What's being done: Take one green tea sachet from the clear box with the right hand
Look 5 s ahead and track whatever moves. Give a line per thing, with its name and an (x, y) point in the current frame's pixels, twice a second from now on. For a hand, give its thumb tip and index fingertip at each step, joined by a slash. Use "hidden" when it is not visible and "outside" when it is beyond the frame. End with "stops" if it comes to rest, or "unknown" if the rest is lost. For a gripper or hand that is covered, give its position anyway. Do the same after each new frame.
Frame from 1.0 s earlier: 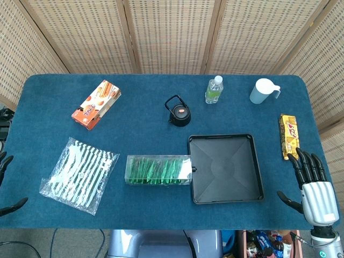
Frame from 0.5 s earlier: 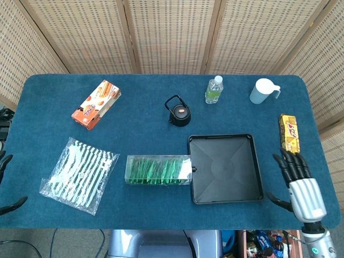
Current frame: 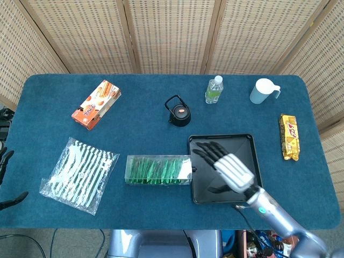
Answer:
clear plastic box lid: (159, 167) (159, 167) (158, 166) (157, 161) (157, 150) (159, 142) stops
left robot hand: (28, 192)/(13, 151) (26, 190)/(11, 148) (25, 189)/(9, 147) (24, 188)/(8, 147) (23, 187)/(6, 146) (23, 187)/(7, 146) (26, 188)/(10, 146) (27, 188)/(12, 147) (28, 188)/(13, 147) stops
right robot hand: (208, 189)/(193, 150) (179, 187)/(160, 153) (165, 183)/(147, 153) (162, 171)/(148, 149) (162, 150)/(152, 129) (169, 140)/(158, 121) (167, 165)/(150, 148) (171, 167)/(161, 157) (172, 169)/(163, 160) (171, 169)/(165, 162) (170, 168)/(167, 164)

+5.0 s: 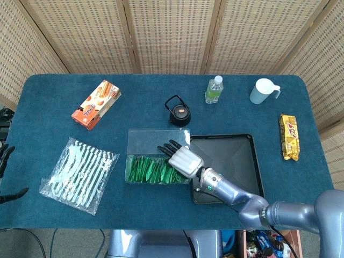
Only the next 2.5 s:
green tea sachet: (174, 170) (174, 170) (174, 167) (178, 156) (217, 151) (233, 165)
right robot hand: (170, 168)/(167, 164) (170, 167)/(168, 164) (171, 162)/(169, 160) (179, 144)/(178, 142) (221, 139)/(220, 135) (235, 155)/(232, 151)

